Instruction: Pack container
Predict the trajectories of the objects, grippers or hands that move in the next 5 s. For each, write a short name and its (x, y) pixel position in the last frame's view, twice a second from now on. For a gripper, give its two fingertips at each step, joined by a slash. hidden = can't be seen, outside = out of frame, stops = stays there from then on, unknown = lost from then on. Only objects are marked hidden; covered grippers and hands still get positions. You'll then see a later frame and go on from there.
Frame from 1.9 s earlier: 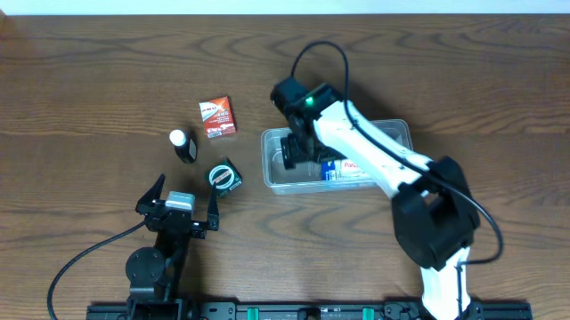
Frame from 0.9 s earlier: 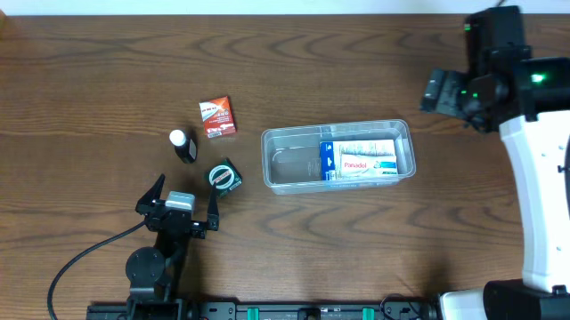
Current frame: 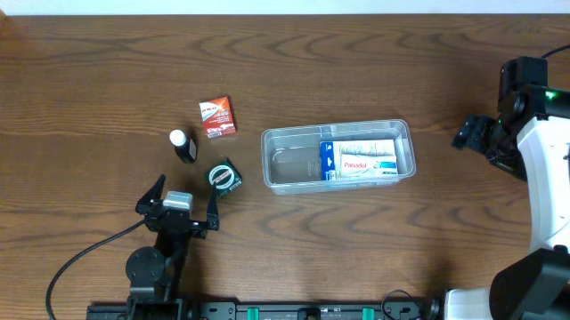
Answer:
robot's left gripper: (165, 175)/(214, 185) (170, 181)/(215, 186) (192, 138)/(237, 158) (203, 93)/(247, 112) (189, 61)/(234, 62) (197, 78)/(239, 72) (204, 104)/(242, 95) (202, 115)/(239, 104) (202, 118)/(239, 108) (209, 116)/(233, 111) (209, 117)/(232, 112)

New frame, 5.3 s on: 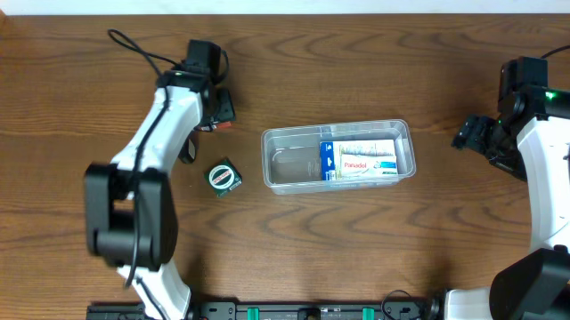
red medicine box: (214, 111) (246, 124) (278, 138) (311, 151) (307, 162) (306, 163) stops
robot's left gripper: (203, 108)/(228, 104) (227, 116)/(254, 113) (273, 148)/(299, 152) (297, 152)/(323, 158) (300, 160)/(326, 162) (299, 160)/(324, 160) (297, 158)/(322, 157) (295, 158)/(323, 157) (295, 158)/(323, 157) stops

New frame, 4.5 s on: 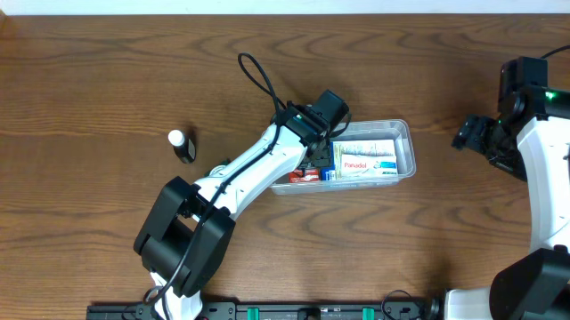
robot's left gripper: (295, 156)/(326, 156) (296, 152)/(327, 153) (247, 153)/(284, 154) (205, 168)/(250, 168) (216, 165)/(254, 182) (218, 159)/(253, 182) (212, 164)/(246, 184) (212, 164)/(246, 184) (204, 159)/(240, 177) (211, 163)/(243, 178) (212, 172)/(241, 180)

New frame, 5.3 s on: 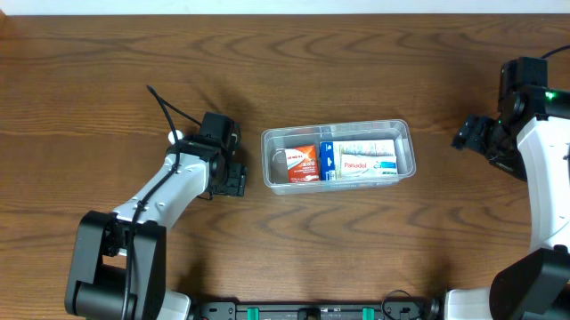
robot's left gripper: (212, 173)/(241, 179) (213, 168)/(242, 176) (214, 166)/(242, 176) (217, 169)/(243, 179) (218, 172)/(241, 178) (214, 146)/(240, 149) (233, 135)/(259, 136) (294, 138)/(321, 144) (305, 150)/(330, 154) (303, 155)/(327, 158) (302, 153)/(328, 157)

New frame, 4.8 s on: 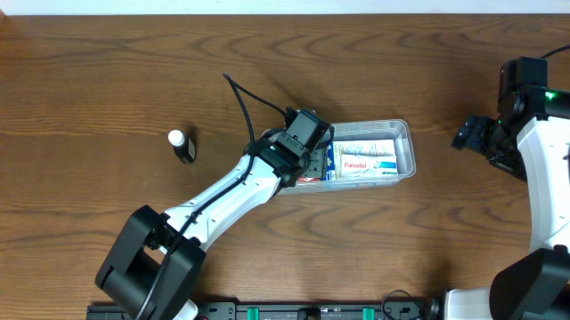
dark bottle with white cap: (183, 147) (183, 147) (183, 147) (183, 147) (183, 147) (183, 147) (183, 147) (183, 147) (185, 146) (197, 142) (218, 142)
robot's left gripper: (302, 153)/(328, 157) (302, 153)/(329, 157) (300, 153)/(331, 157) (301, 151)/(332, 155) (298, 148)/(333, 158) (243, 118)/(291, 132) (160, 121)/(206, 117) (169, 135)/(202, 130) (180, 133)/(191, 132) (179, 132)/(190, 131) (211, 135)/(222, 135)

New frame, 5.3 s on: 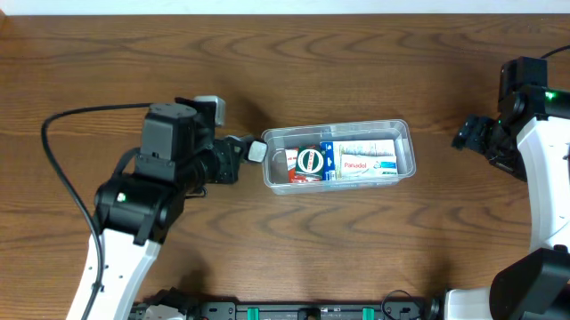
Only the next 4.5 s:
dark bottle with white cap: (247, 149) (274, 155) hidden hidden hidden hidden hidden (272, 157) stops
robot's left gripper: (235, 143)/(246, 144) (269, 148)/(280, 152) (270, 143)/(281, 145) (270, 144)/(281, 146) (270, 142)/(281, 144) (267, 142)/(278, 142) (267, 145)/(278, 146) (258, 145)/(287, 145) (250, 135)/(290, 138) (206, 174)/(257, 180)

